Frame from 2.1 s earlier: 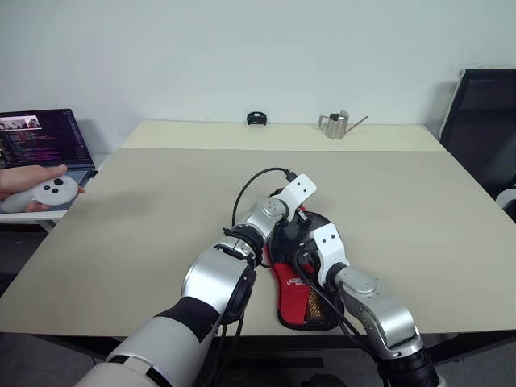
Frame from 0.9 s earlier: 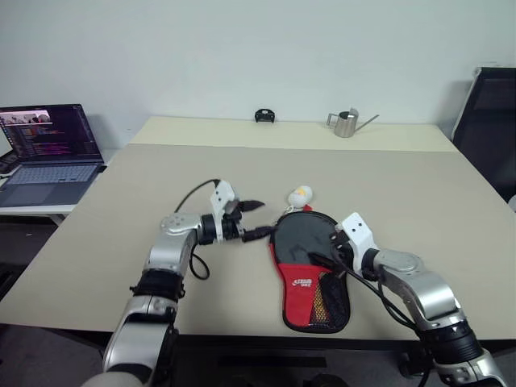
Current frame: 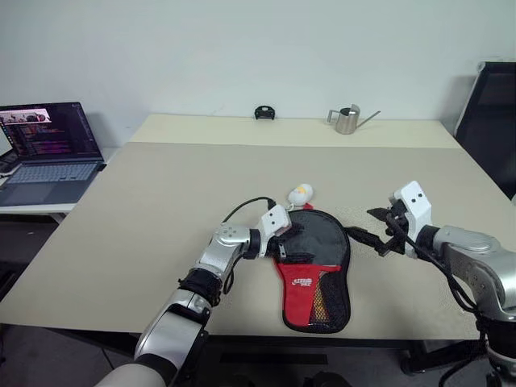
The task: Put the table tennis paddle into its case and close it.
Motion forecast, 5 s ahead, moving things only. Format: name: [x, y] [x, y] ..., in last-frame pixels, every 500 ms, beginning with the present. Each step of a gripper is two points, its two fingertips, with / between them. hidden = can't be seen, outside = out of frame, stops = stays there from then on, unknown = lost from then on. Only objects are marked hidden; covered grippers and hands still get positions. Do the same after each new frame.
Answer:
white plush zipper charm: [301, 195] [304, 195] [298, 193] [283, 195] [288, 190] [307, 185] [334, 190] [357, 211] [358, 214] [355, 212] [352, 210]
left gripper: [305, 227]/[314, 257] [308, 229]/[319, 257] [302, 231]/[313, 259] [299, 231]/[310, 260] [299, 232]/[310, 260] [300, 232]/[312, 260] [305, 233]/[317, 261] [310, 234]/[322, 262] [312, 233]/[326, 261] [316, 232]/[330, 259] [320, 231]/[334, 256]
right gripper: [366, 211]/[343, 230] [325, 174]/[302, 180] [303, 190]/[285, 194] [284, 198]/[274, 202] [289, 196]/[283, 202] [308, 193]/[301, 200] [333, 199]/[327, 205] [358, 222]/[353, 229] [364, 228]/[356, 236] [362, 215]/[347, 223] [360, 202]/[339, 210]

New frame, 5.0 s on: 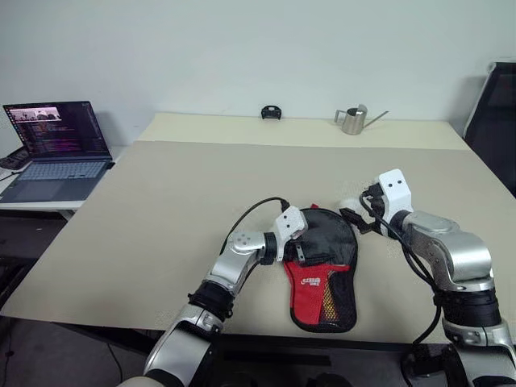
red and black paddle case: [320, 268] [316, 268] [316, 268] [317, 268] [320, 268] [322, 270] [324, 274] [328, 279] [329, 282] stops
white plush zipper charm: [352, 210] [346, 211] [347, 212] [356, 214] [377, 220] [395, 247] [402, 300] [391, 323] [377, 346] [365, 364] [352, 372]
left gripper: [320, 231]/[334, 256] [318, 230]/[331, 256] [317, 230]/[330, 256] [318, 230]/[331, 255] [322, 229]/[334, 255] [328, 231]/[338, 260] [331, 235]/[339, 265] [334, 241]/[343, 271] [334, 243]/[343, 273] stops
right gripper: [360, 202]/[339, 210] [349, 198]/[333, 204] [343, 203]/[332, 209] [350, 208]/[344, 215] [367, 214]/[362, 221] [384, 236]/[379, 244] [389, 286]/[381, 290] [383, 315]/[374, 319] [371, 340]/[363, 345] [363, 362]/[354, 368] [352, 372]/[343, 377]

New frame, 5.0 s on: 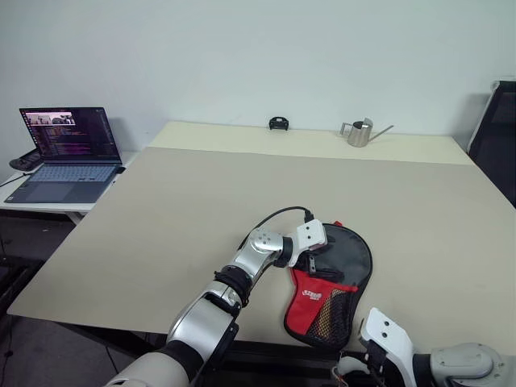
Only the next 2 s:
white plush zipper charm: [352, 372] [340, 370] [339, 377] [310, 357] [345, 362]
left gripper: [335, 245]/[344, 276] [335, 245]/[343, 276] [335, 246]/[344, 276] [322, 244]/[330, 274] [285, 243]/[290, 273]
right gripper: [352, 372]/[343, 377] [339, 371]/[331, 377] [336, 358]/[325, 368] [351, 293]/[330, 328] [366, 232]/[349, 252]

